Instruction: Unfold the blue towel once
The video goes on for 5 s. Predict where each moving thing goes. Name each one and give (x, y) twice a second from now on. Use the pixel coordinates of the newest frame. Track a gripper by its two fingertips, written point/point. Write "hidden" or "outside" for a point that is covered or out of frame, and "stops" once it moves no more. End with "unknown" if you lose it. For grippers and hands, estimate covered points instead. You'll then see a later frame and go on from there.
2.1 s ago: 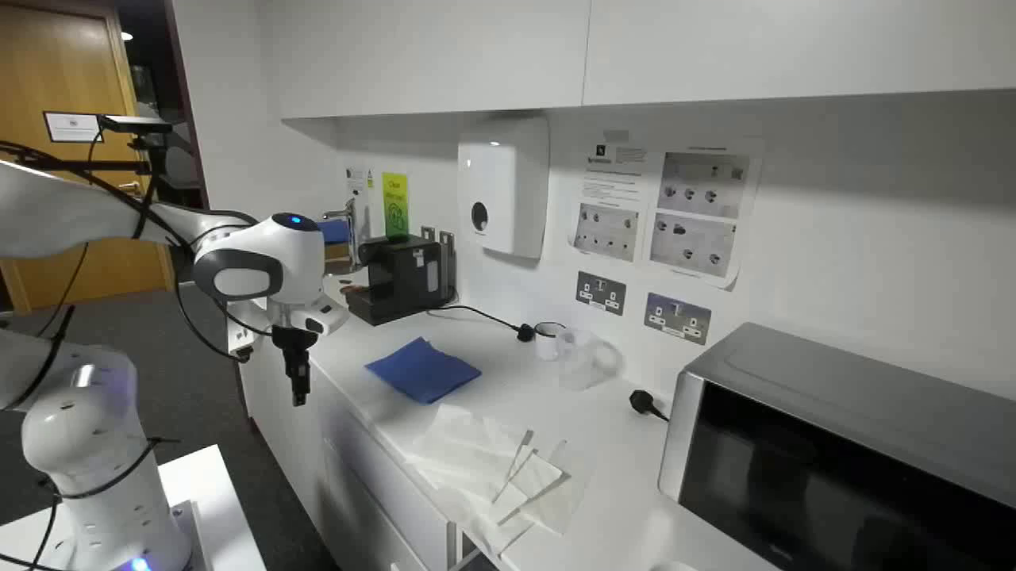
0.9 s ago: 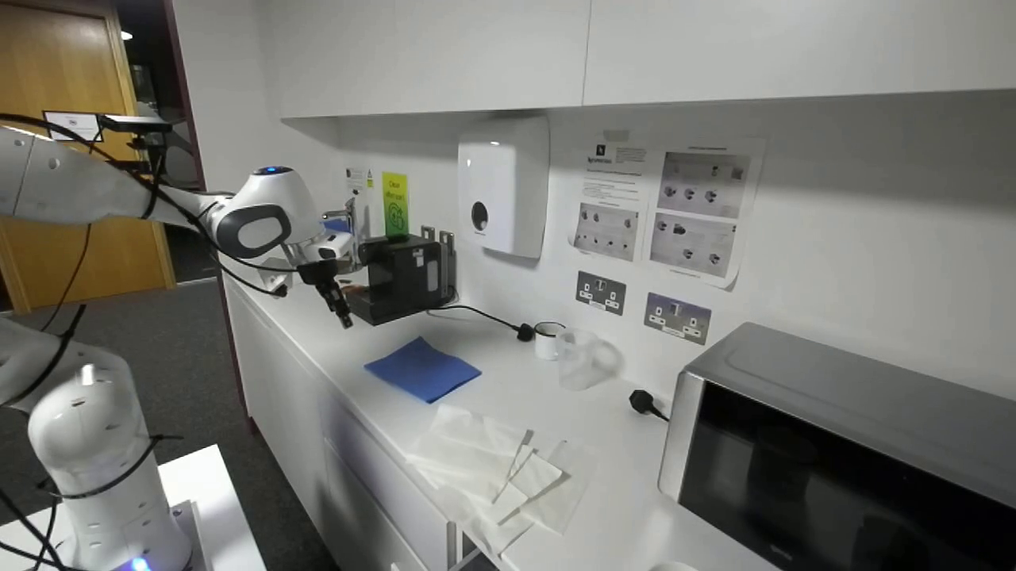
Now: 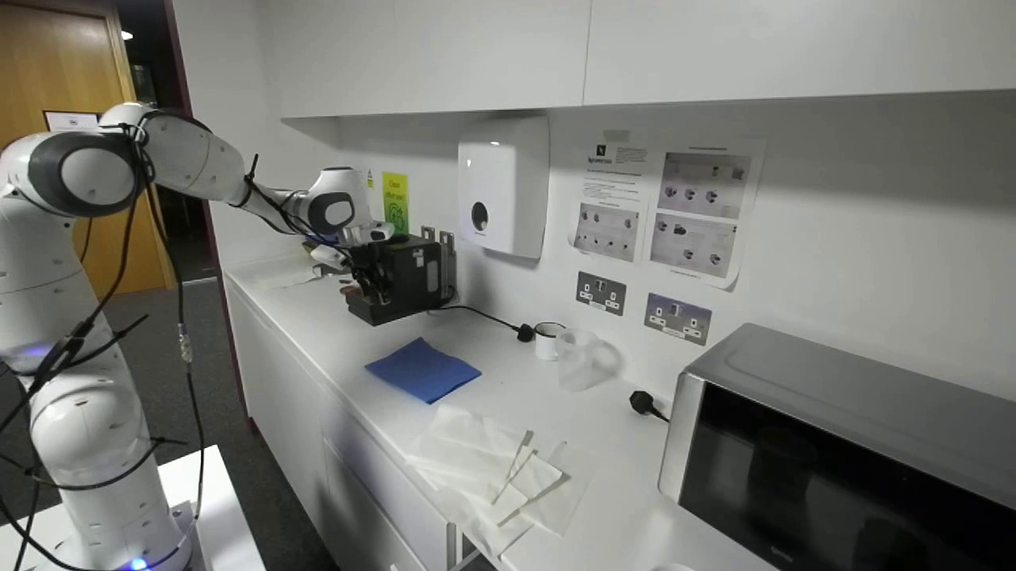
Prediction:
gripper: (386, 304)/(369, 296) (387, 306)/(370, 298) (397, 316)/(387, 310) (402, 312)/(393, 312) (413, 310)/(404, 311) (423, 323)/(414, 325) (425, 328)/(417, 330) (424, 334)/(414, 336) (423, 339)/(414, 340) stops

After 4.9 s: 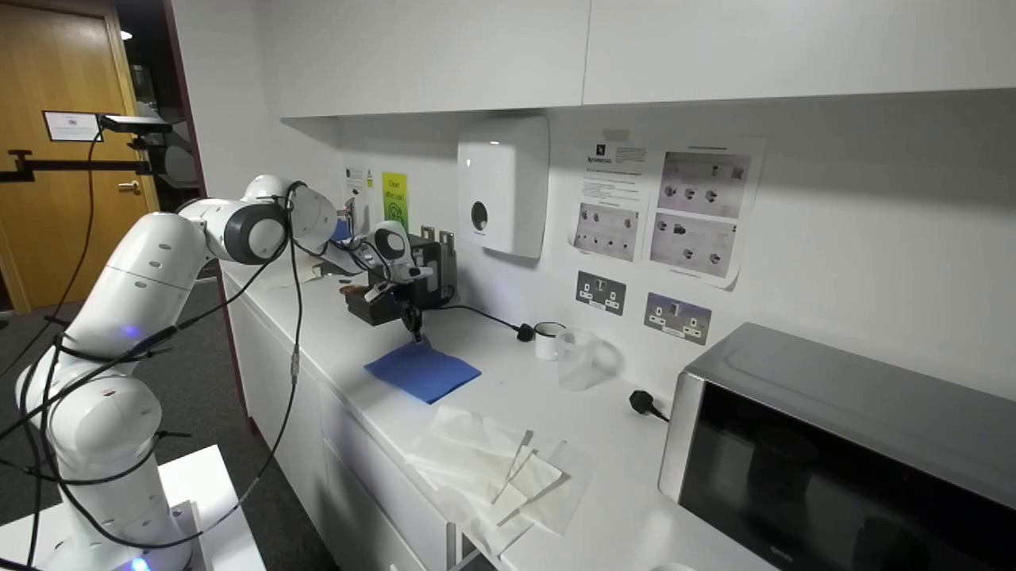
blue towel: (422, 370) (424, 362) (424, 350) (422, 349) (414, 349) (408, 347) (407, 349) (406, 352) (405, 358) (393, 364) (385, 371)
gripper: (419, 344)/(419, 344) (422, 327)/(422, 327) (426, 311)/(426, 311) (423, 311)/(424, 311) (406, 314)/(406, 313) (391, 313)/(391, 313) (380, 315)/(381, 315) (366, 323)/(366, 323) (345, 338)/(345, 338) (325, 347)/(325, 347) (317, 348)/(317, 348)

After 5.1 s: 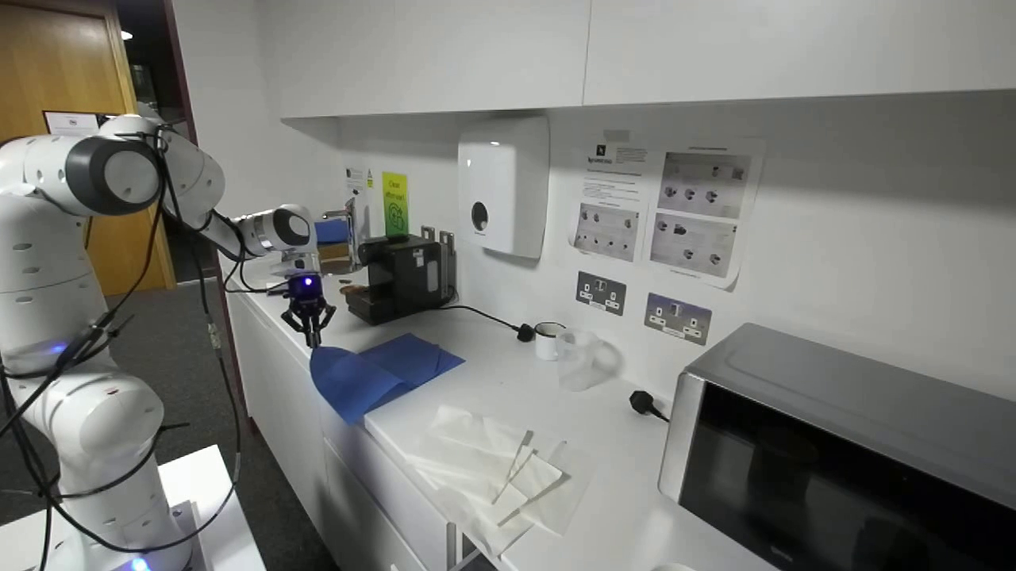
gripper: (315, 348)/(318, 348) (303, 348)/(328, 343) (303, 343)/(337, 335) (324, 332)/(349, 324) (344, 327)/(355, 320) (367, 321)/(363, 319) (383, 318)/(366, 320) (396, 316)/(370, 323) (407, 317)/(378, 321) (414, 324)/(387, 324) (417, 337)/(392, 334)

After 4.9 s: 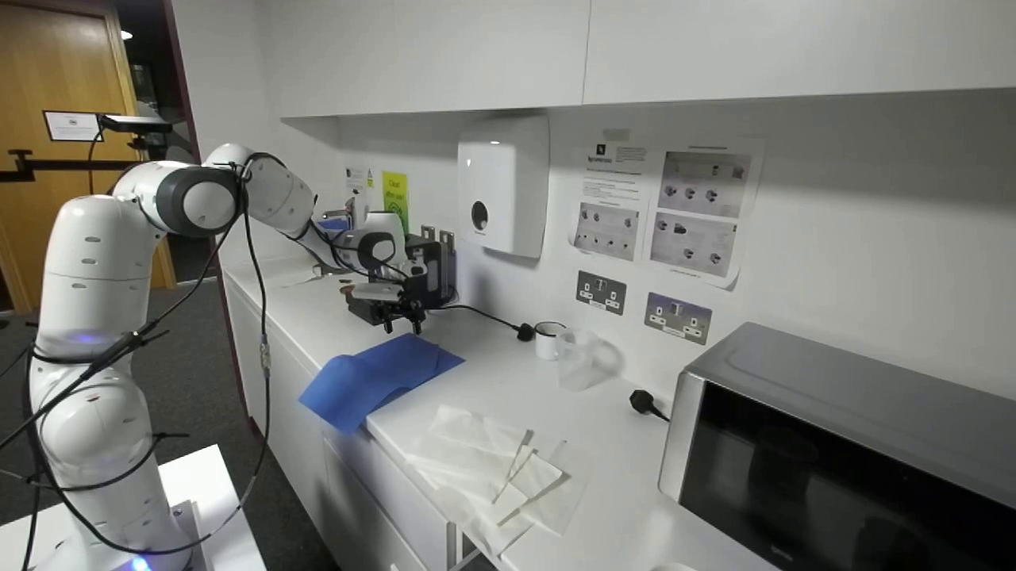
gripper: (417, 336)/(391, 333) (418, 345)/(393, 340) (418, 351)/(395, 345) (418, 351)/(394, 344) (418, 354)/(395, 346) (420, 353)/(398, 345) (420, 353)/(399, 344) (422, 354)/(401, 345) (432, 345)/(411, 335) (439, 334)/(419, 327) (433, 321)/(414, 315)

